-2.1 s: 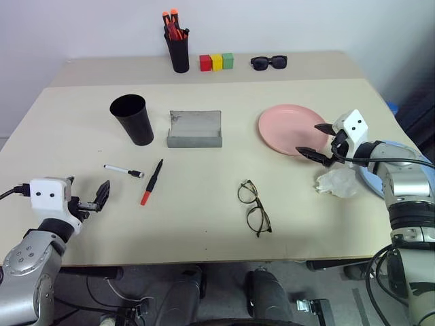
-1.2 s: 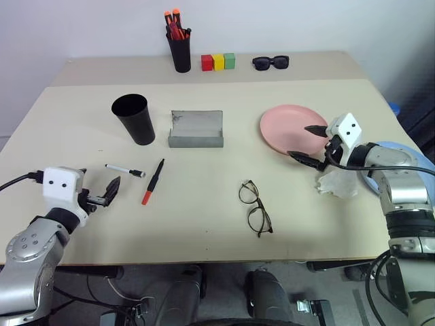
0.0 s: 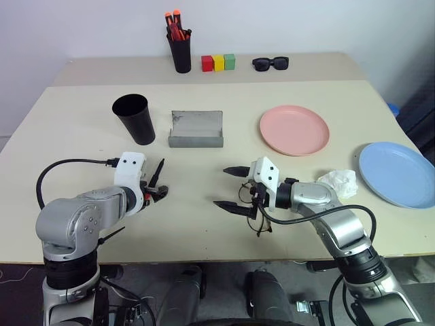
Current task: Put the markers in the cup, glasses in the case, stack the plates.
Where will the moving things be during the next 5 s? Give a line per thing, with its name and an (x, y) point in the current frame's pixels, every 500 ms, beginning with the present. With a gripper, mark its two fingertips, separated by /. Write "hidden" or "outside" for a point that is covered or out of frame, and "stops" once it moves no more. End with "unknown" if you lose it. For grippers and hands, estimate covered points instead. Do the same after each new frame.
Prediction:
black marker with red cap: (154, 182) (145, 147) (130, 81) (114, 53) hidden hidden hidden (132, 113) stops
left gripper: (137, 181)/(167, 190) (141, 151)/(147, 153) (129, 90)/(135, 91) (110, 61)/(121, 61) (100, 69)/(124, 66) (89, 77)/(126, 71) (87, 121)/(118, 108) (109, 178)/(130, 162) (112, 175)/(128, 165) (117, 171)/(124, 166) (118, 170)/(123, 168)
right gripper: (223, 170)/(213, 202) (221, 171)/(210, 202) (215, 148)/(201, 179) (211, 118)/(190, 145) (215, 112)/(192, 138) (219, 107)/(194, 131) (220, 127)/(203, 155) (222, 152)/(213, 184) stops

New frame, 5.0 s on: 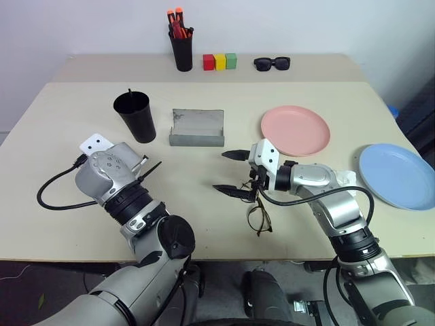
white marker with black cap: hidden hidden (110, 65) (115, 74) hidden (128, 122) stops
gray glasses case: (195, 129) (195, 129) (195, 129) (195, 129) (195, 129) (195, 129) (194, 130) (192, 140) (197, 158) (197, 162) (197, 162)
left gripper: (118, 170)/(123, 168) (114, 119)/(120, 117) (111, 75)/(116, 74) (121, 81)/(137, 80) (136, 73)/(175, 74) (165, 110)/(192, 121) (176, 136)/(190, 150) (186, 154)/(190, 159) (184, 168)/(188, 179) (188, 165)/(194, 192) (189, 184)/(199, 213)
right gripper: (221, 154)/(212, 185) (222, 136)/(208, 165) (226, 106)/(204, 131) (232, 104)/(209, 128) (237, 113)/(217, 139) (250, 137)/(235, 165) (258, 150)/(246, 179) (260, 150)/(248, 179) (258, 156)/(248, 184) (263, 168)/(251, 191) (265, 190)/(255, 203)

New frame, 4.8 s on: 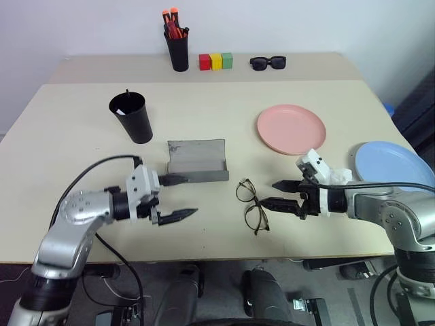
gray glasses case: (197, 162) (197, 162) (197, 162) (197, 162) (197, 163) (196, 164) (196, 164) (196, 167) (194, 178) (194, 183) (194, 183)
tortoiseshell eyeglasses: (255, 207) (255, 207) (255, 191) (210, 143) (202, 159) (198, 165) (197, 165) (197, 165) hidden hidden hidden
pink plate: (293, 130) (293, 130) (293, 130) (293, 130) (293, 130) (293, 130) (293, 130) (293, 130) (293, 130) (293, 130) (316, 132)
left gripper: (189, 179)/(198, 209) (189, 191)/(200, 220) (178, 191)/(192, 218) (150, 179)/(170, 199) (140, 177)/(162, 197) (135, 167)/(159, 185) (172, 131)/(180, 136) (190, 137)/(193, 140) (190, 160)/(193, 163) (195, 168)/(197, 171) (206, 174)/(208, 177)
right gripper: (271, 185)/(258, 202) (256, 197)/(251, 203) (257, 185)/(254, 189) (211, 139)/(209, 143) (205, 150)/(204, 156) (200, 141)/(199, 162) (227, 148)/(222, 175) (258, 149)/(247, 176) (273, 141)/(259, 164) (281, 140)/(270, 156) (308, 147)/(305, 152)

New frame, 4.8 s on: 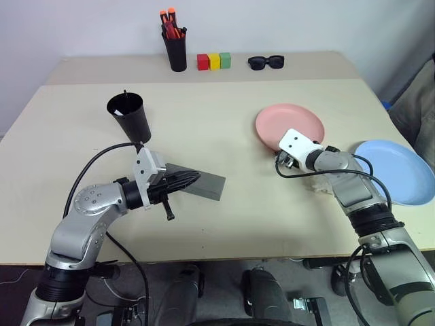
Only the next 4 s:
pink plate: (290, 129) (355, 135) (395, 151) (398, 170) stops
crumpled white tissue: (337, 183) (337, 183) (337, 183) (337, 183) (336, 182) (362, 160) (383, 159) (385, 170) hidden
left gripper: (198, 172)/(201, 175) (217, 176)/(219, 179) (231, 180)/(233, 183) (236, 182)/(238, 185) (235, 182)/(237, 185) (233, 180)/(235, 184) (225, 175)/(228, 178) (189, 169)/(192, 172) (124, 171)/(128, 173)
right gripper: (283, 144)/(280, 149) (345, 150)/(342, 156) (384, 163)/(378, 172) (370, 173)/(355, 190) (342, 174)/(328, 186) (366, 162)/(361, 166) (385, 149)/(371, 156) (358, 140)/(336, 156) (302, 126)/(285, 150)

